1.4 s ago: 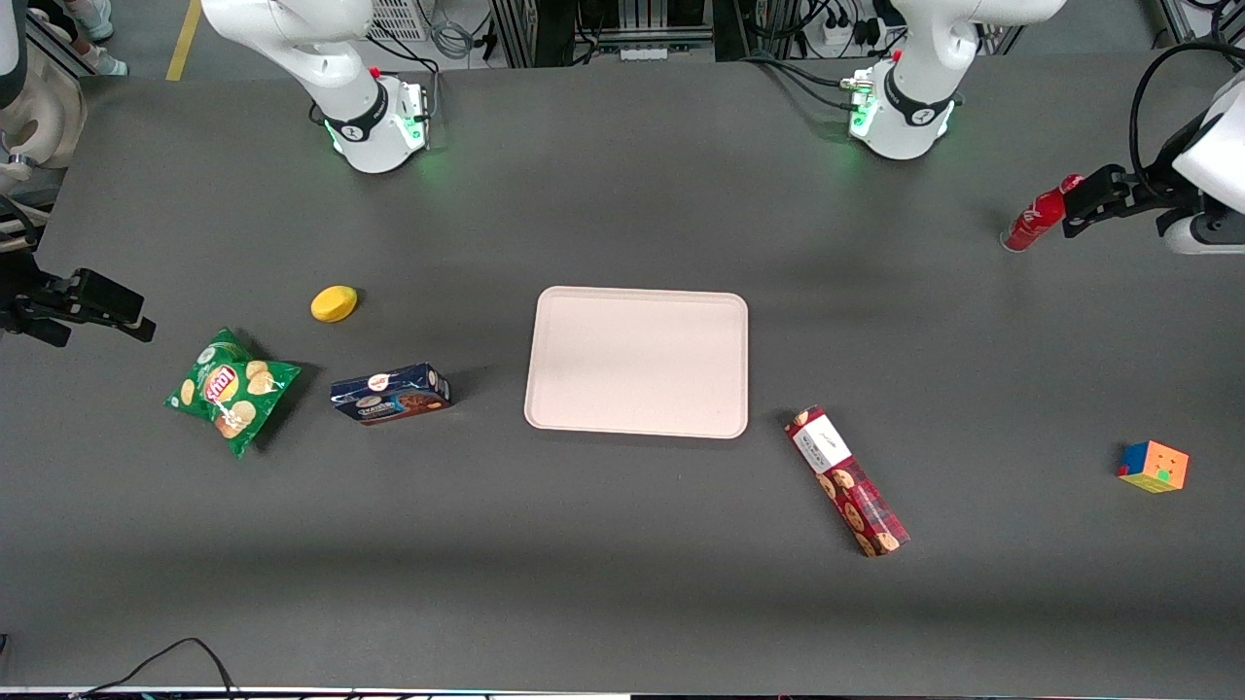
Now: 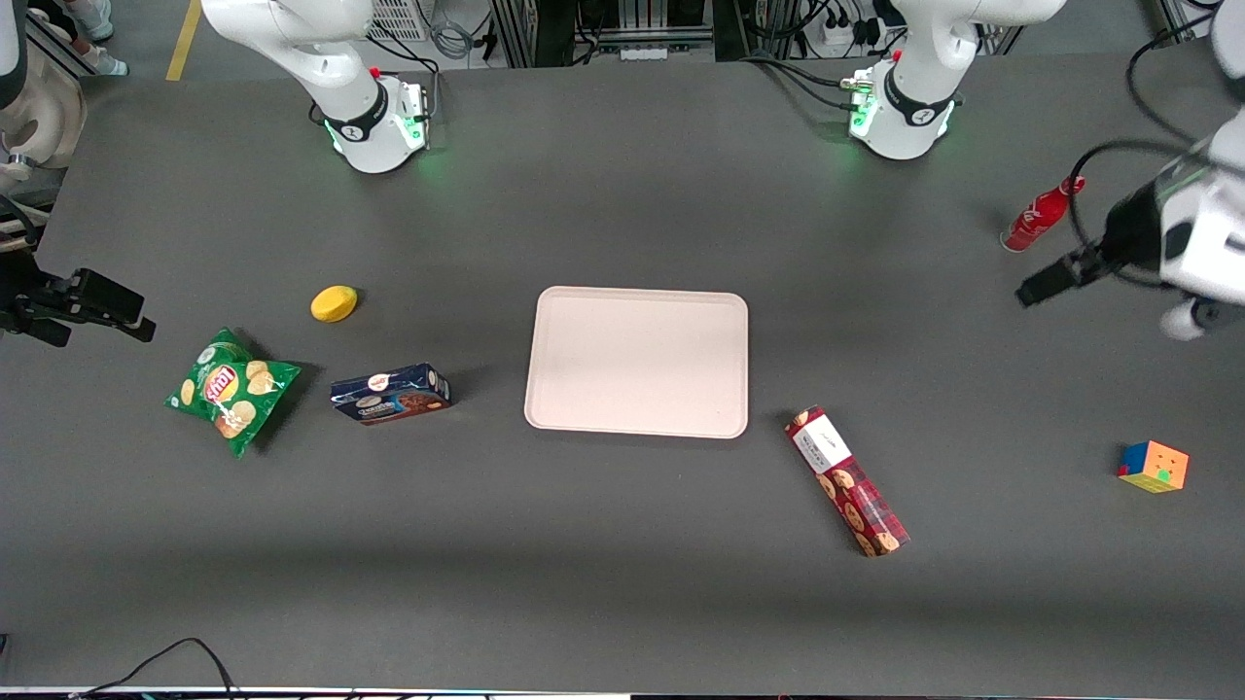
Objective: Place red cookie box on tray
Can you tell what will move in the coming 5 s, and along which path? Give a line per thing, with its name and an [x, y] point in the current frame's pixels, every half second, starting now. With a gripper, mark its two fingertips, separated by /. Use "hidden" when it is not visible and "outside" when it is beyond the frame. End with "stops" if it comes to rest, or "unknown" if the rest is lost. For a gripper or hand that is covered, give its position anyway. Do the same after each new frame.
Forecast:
red cookie box: [846, 482] [846, 482] [846, 482] [846, 482] [846, 482] [843, 485] [859, 468] [839, 431] [784, 383] [753, 368] [729, 363]
gripper: [1019, 303]/[1082, 273] [933, 422]/[978, 381] [872, 472]/[916, 435] [856, 503]/[896, 469] [835, 505]/[869, 476] [839, 496]/[850, 488] [844, 487]/[856, 482] [864, 433]/[879, 430] [779, 375]/[796, 375] [720, 365]/[735, 365] [711, 367]/[723, 367]

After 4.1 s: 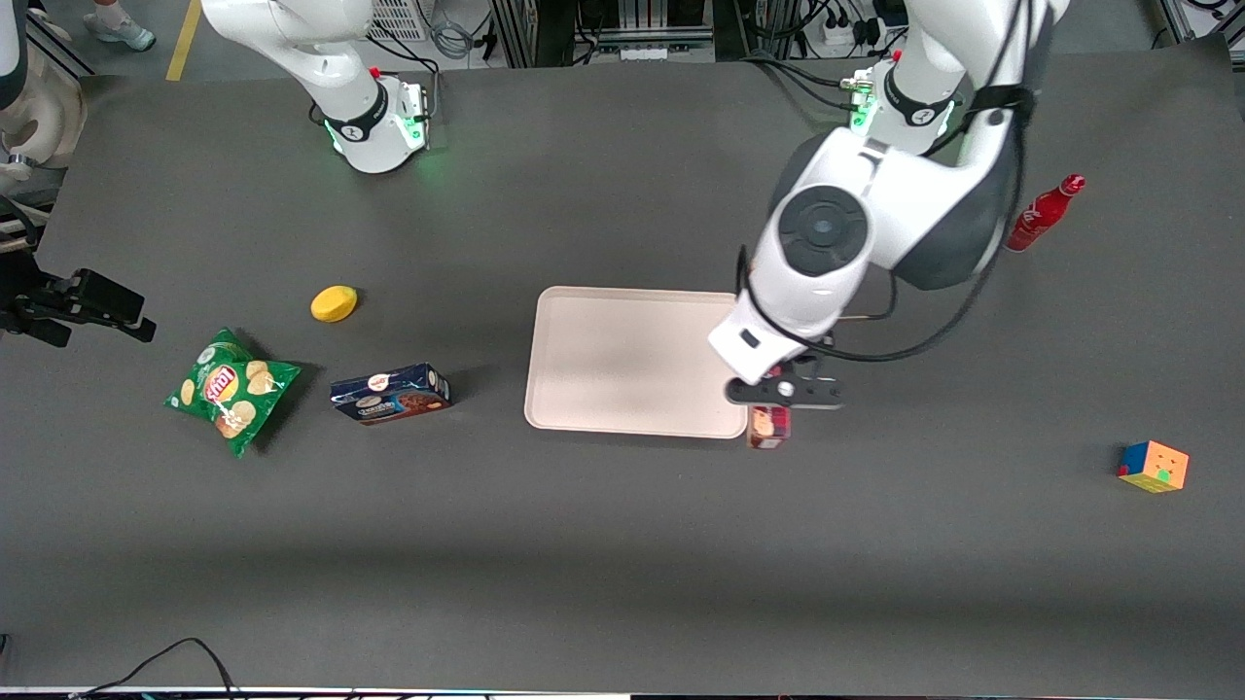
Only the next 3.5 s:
red cookie box: [770, 371] [747, 367] [723, 362] stops
gripper: [759, 366]/[775, 366] [712, 363]/[725, 363] [711, 367]/[723, 367] [711, 369]/[725, 369] [694, 377]/[743, 376] [739, 372]/[801, 367] [928, 315]/[1003, 309] [1064, 269]/[1150, 267]

